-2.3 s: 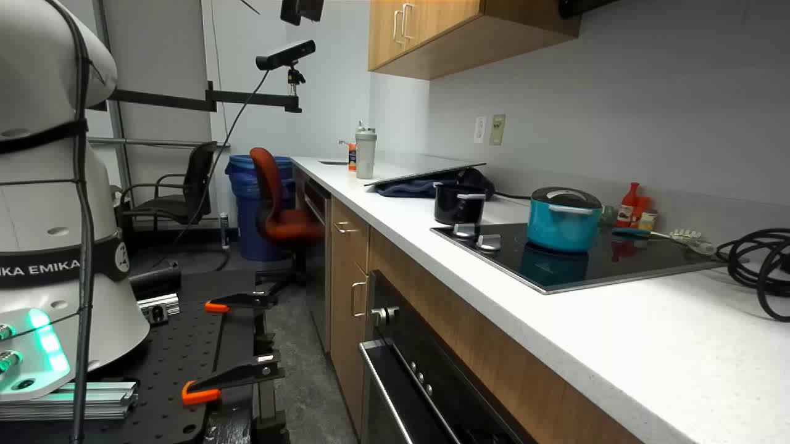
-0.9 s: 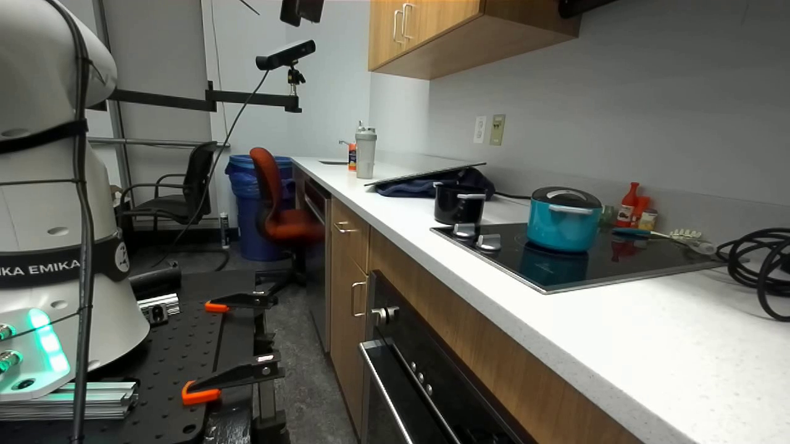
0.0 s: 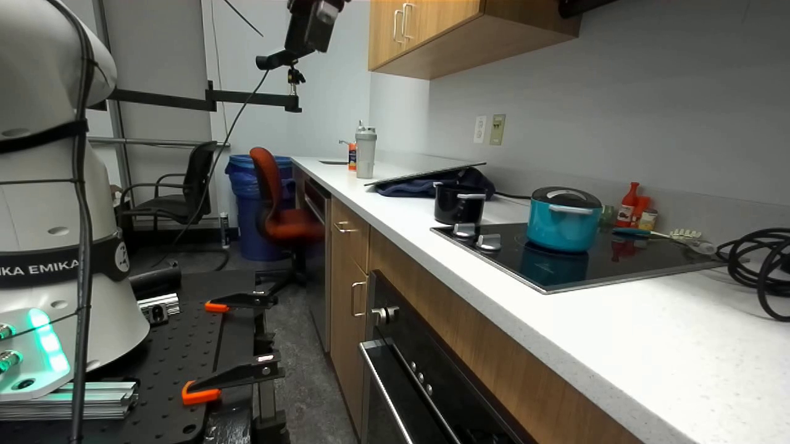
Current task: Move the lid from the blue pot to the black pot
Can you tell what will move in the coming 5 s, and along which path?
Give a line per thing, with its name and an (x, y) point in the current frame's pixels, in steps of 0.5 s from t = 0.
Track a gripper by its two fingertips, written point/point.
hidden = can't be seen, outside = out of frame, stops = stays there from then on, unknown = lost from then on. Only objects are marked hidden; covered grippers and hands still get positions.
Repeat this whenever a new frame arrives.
gripper: (315, 48)/(295, 53) (363, 93)/(332, 94) (421, 126)/(384, 127) (465, 129)/(426, 131) (475, 131)/(437, 132) (475, 132)/(438, 132) (491, 124)/(455, 123) (529, 119)/(493, 116) (543, 142)/(508, 133) (563, 142)/(529, 128) (573, 164)/(543, 144)

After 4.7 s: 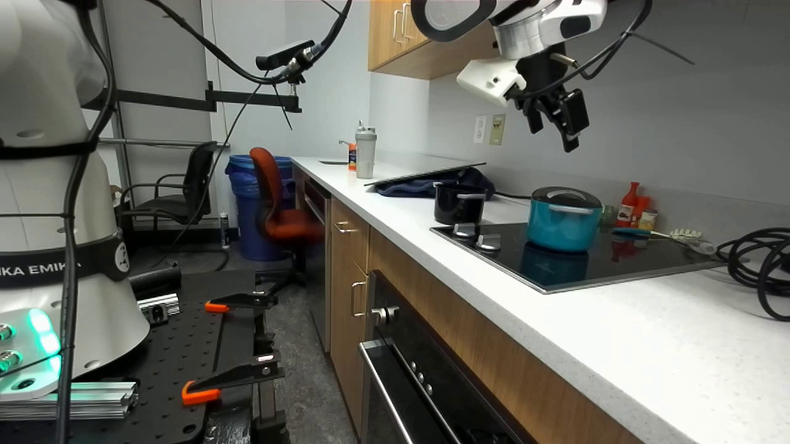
glass pot lid: (565, 197) (565, 197) (565, 197) (565, 197) (566, 196) (566, 195) (558, 192) (536, 190) (511, 190) (496, 188) (484, 187)
gripper: (570, 148)/(538, 132) (576, 174)/(547, 152) (584, 179)/(556, 156) (582, 198)/(557, 173) (580, 205)/(561, 185) (578, 197)/(573, 192) (573, 191)/(569, 187) (547, 184)/(542, 181) (520, 183)/(515, 182) (505, 181)/(500, 180) (492, 181)/(486, 180)

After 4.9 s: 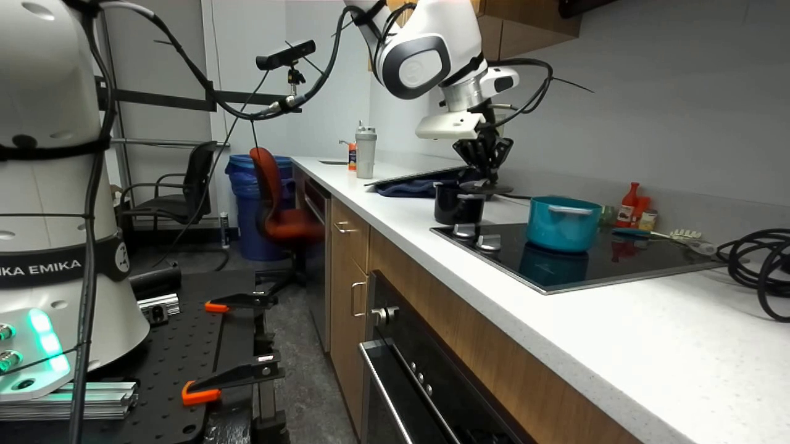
glass pot lid: (485, 187) (473, 187) (468, 185) stops
gripper: (494, 180)/(489, 179) (480, 181)/(475, 180) (476, 179)/(470, 180) (470, 179)/(465, 179) (478, 176)/(455, 178) (480, 161)/(447, 163) (470, 150)/(437, 153) (468, 148)/(434, 151) (469, 138)/(433, 142) (454, 119)/(420, 125) (453, 121)/(420, 127)

